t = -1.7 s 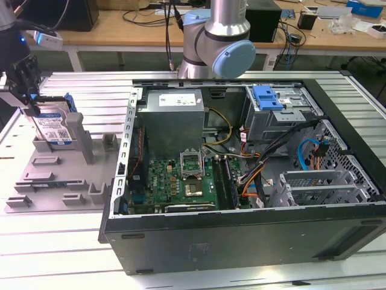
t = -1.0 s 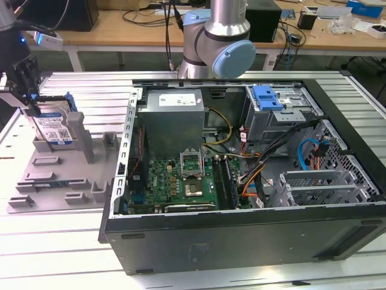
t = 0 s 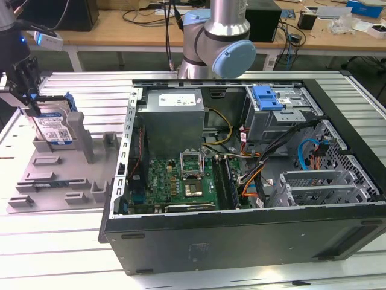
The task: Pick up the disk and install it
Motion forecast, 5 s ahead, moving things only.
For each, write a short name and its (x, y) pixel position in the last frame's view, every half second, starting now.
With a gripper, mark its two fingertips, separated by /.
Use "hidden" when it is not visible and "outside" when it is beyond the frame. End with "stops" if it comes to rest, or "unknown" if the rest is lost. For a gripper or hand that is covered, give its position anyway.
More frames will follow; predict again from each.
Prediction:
hard disk in blue caddy: (54, 123) (51, 119) (49, 114) (47, 109) (45, 106) (43, 101) (40, 96) (39, 91) (35, 85) (32, 77) (28, 69)
gripper: (39, 106)/(35, 113) (37, 102)/(33, 110) (33, 94)/(28, 102) (30, 89)/(26, 97) (28, 85)/(24, 93) (25, 80)/(20, 87) (22, 74)/(17, 81) (19, 68)/(14, 75) (16, 62)/(11, 69) (12, 54)/(6, 60) (7, 44)/(1, 51)

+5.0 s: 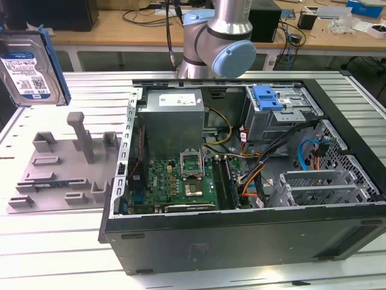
hard disk in blue caddy: (28, 69) (24, 61) (20, 53) (16, 45) (16, 43) (16, 43) (17, 43) (20, 44) (23, 45) (30, 49) (37, 53)
gripper: (7, 44)/(1, 51) (1, 31)/outside outside outside outside outside outside outside outside (2, 19)/outside (10, 23)/(2, 29)

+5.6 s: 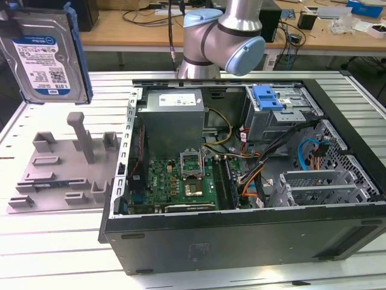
hard disk in blue caddy: (46, 57) (60, 61) (70, 63) (81, 64) (93, 66) (104, 68) (115, 70) (130, 73) (147, 77) (163, 79) (178, 81)
gripper: (24, 27)/(16, 35) (41, 31)/(35, 39) (54, 33)/(49, 40) (66, 34)/(61, 42) (77, 36)/(73, 44) (91, 39)/(88, 47) (103, 41)/(100, 50) (118, 45)/(116, 54) (131, 47)/(130, 56) (147, 49)/(147, 59) (162, 51)/(163, 60)

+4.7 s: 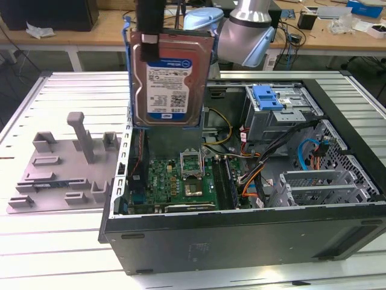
hard disk in blue caddy: (169, 80) (184, 82) (199, 84) (216, 86) (231, 88) (244, 90) (247, 90) (248, 90) (249, 90) (251, 91) (253, 93)
gripper: (153, 50)/(153, 59) (168, 52)/(170, 61) (181, 54)/(184, 63) (198, 56)/(201, 66) (216, 59)/(220, 69) (229, 61)/(234, 71) (232, 61)/(238, 72) (232, 61)/(238, 72) (232, 61)/(238, 72) (235, 63)/(241, 73) (238, 65)/(243, 76)

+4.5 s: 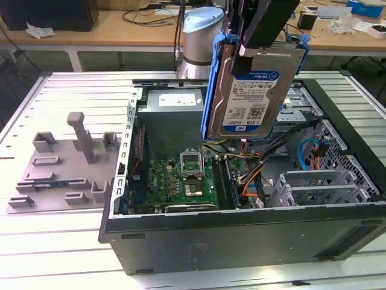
hard disk in blue caddy: (251, 91) (253, 93) (255, 96) (258, 98) (259, 100) (260, 102) (261, 102) (266, 103) (268, 105) (269, 107) (267, 109)
gripper: (235, 63)/(241, 73) (238, 65)/(243, 76) (239, 67)/(245, 78) (240, 69)/(246, 81) (242, 71)/(248, 84) (243, 73)/(248, 86) (243, 73)/(249, 86) (247, 74)/(253, 87) (249, 76)/(256, 89) (249, 78)/(256, 91) (248, 80)/(254, 93)

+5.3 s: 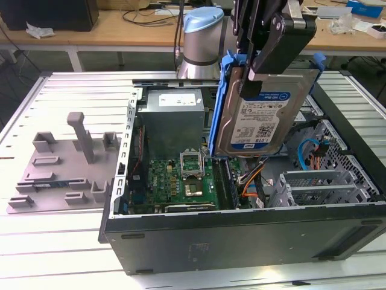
hard disk in blue caddy: (261, 111) (261, 112) (264, 112) (272, 114) (281, 115) (289, 116) (301, 118) (313, 119) (325, 121) (332, 122) (337, 123)
gripper: (243, 80)/(249, 93) (243, 81)/(248, 94) (242, 81)/(248, 94) (247, 82)/(253, 95) (256, 83)/(263, 96) (267, 84)/(274, 98) (286, 87)/(294, 101) (297, 89)/(307, 102) (308, 91)/(319, 104) (316, 92)/(327, 106) (321, 93)/(333, 107)

